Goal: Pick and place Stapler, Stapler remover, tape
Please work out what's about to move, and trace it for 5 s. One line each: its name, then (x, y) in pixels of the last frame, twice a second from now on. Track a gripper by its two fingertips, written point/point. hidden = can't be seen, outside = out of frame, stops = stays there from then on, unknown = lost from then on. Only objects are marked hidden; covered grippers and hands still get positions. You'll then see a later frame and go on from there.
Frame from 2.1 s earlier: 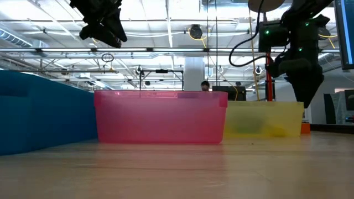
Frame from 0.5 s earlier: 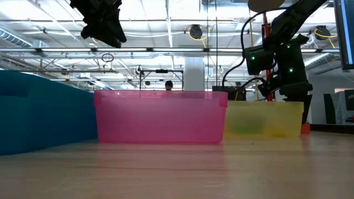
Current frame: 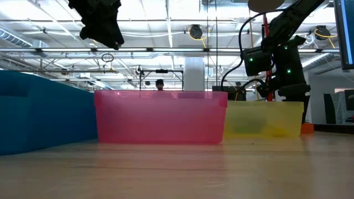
orange tape roll: (304, 128) (310, 129) (313, 129) (267, 83) (221, 37) (184, 2) (181, 12) (177, 12) (158, 25) (96, 61) (81, 80)
robot's left gripper: (119, 49)/(124, 45) (119, 49)/(124, 44) (118, 50)/(123, 45) (124, 45)/(129, 40) (156, 11)/outside (172, 10)/(175, 0) (172, 8)/outside (180, 15)/(182, 7) (170, 27)/(170, 26) (96, 63)/(97, 61) (81, 91)/(81, 90)
robot's right gripper: (304, 126)/(304, 126) (305, 129)/(306, 128) (311, 130)/(312, 130) (280, 84)/(281, 86) outside outside (182, 0)/(182, 3) (177, 0)/(176, 3) (175, 5)/(174, 13) (177, 9)/(175, 22) (177, 11)/(176, 23)

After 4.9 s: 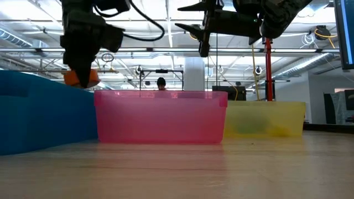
orange tape roll: (82, 78) (80, 87) hidden hidden hidden hidden hidden hidden hidden hidden hidden
robot's left gripper: (82, 87)/(83, 86) (76, 100)/(77, 99) (77, 115)/(78, 115) (76, 124)/(79, 125) (89, 82)/(100, 76) (118, 43)/(127, 33) (130, 40)/(138, 33) (137, 37)/(144, 31) stops
robot's right gripper: (177, 11)/(176, 24) (177, 10)/(176, 23) (178, 7)/(176, 20) (180, 3)/(177, 16) outside/(180, 12) (191, 52)/(193, 56) (215, 83)/(219, 85) (223, 109)/(228, 110) (231, 113)/(236, 114) (236, 114)/(242, 114) (234, 121)/(240, 122)

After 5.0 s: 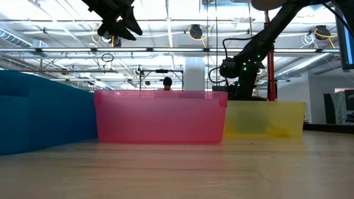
yellow tape roll: hidden hidden hidden hidden hidden (180, 31) (179, 27) (178, 20) (176, 14) (138, 32) (69, 50)
robot's left gripper: (136, 39)/(143, 34) (136, 39)/(143, 34) (137, 38)/(143, 33) (136, 39)/(142, 35) (140, 36)/(146, 30) (164, 21)/(167, 9) (171, 24)/(174, 12) (174, 13)/outside (183, 7)/outside (148, 29)/(149, 27) (80, 54)/(82, 52)
robot's right gripper: (234, 121)/(240, 122) (230, 118)/(236, 118) (233, 120)/(239, 120) (235, 128)/(239, 128) (215, 92)/(217, 92) (182, 40)/(183, 42) (177, 31)/(177, 33) (175, 23)/(175, 25) (172, 20)/(172, 22) (175, 32)/(177, 41) (175, 33)/(178, 42)

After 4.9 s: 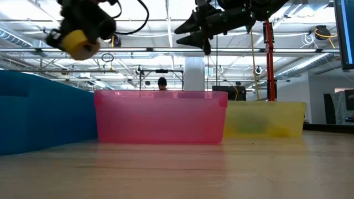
yellow tape roll: (80, 45) (27, 70) hidden hidden hidden hidden hidden hidden hidden hidden hidden
robot's left gripper: (93, 50)/(95, 47) (28, 85)/(31, 84) outside outside (41, 84)/(56, 79) (89, 31)/(99, 19) (96, 24)/(104, 10) (98, 26)/(106, 13) stops
robot's right gripper: (175, 33)/(178, 42) (175, 33)/(178, 42) (175, 33)/(178, 42) (175, 33)/(178, 42) (176, 35)/(179, 44) (197, 80)/(202, 84) (201, 111)/(207, 112) (211, 116)/(217, 116) (211, 122)/(218, 123) (210, 122)/(216, 123) (210, 115)/(216, 116)

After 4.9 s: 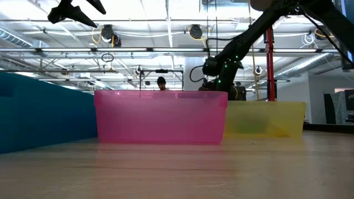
red tape roll: hidden hidden hidden hidden (177, 32) (173, 17) (169, 2) (168, 1) (166, 1) (152, 7) (117, 22)
robot's left gripper: (98, 27)/(107, 16) (98, 27)/(107, 15) (102, 24)/(110, 11) (101, 24)/(109, 12) (117, 27)/(125, 15) (157, 7)/outside outside outside outside outside (129, 19)/(130, 16)
robot's right gripper: (210, 117)/(216, 118) (214, 118)/(219, 119) (214, 124)/(220, 126) (213, 120)/(214, 121) (189, 62)/(190, 63) (171, 21)/(171, 23) (167, 2)/(167, 4) outside/(166, 2) outside/(164, 0) outside (169, 20)/(170, 31)

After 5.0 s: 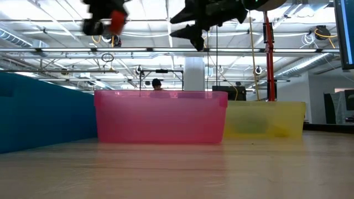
red tape roll: (117, 22) (70, 47) (42, 62) hidden hidden hidden hidden hidden hidden hidden hidden
robot's left gripper: (129, 19)/(130, 16) (75, 48)/(78, 45) (37, 94)/(40, 93) (29, 114)/(41, 111) (78, 68)/(93, 58) (90, 55)/(101, 51) (84, 86)/(94, 87) (78, 113)/(89, 113) (80, 115)/(92, 114) (79, 116)/(91, 116) (77, 117)/(89, 118)
robot's right gripper: (169, 20)/(170, 31) (173, 29)/(174, 41) (173, 29)/(174, 41) (173, 29)/(174, 41) (173, 29)/(174, 41) (177, 26)/(178, 35) (189, 13)/(188, 21) (193, 26)/(195, 32) (194, 27)/(195, 33) stops

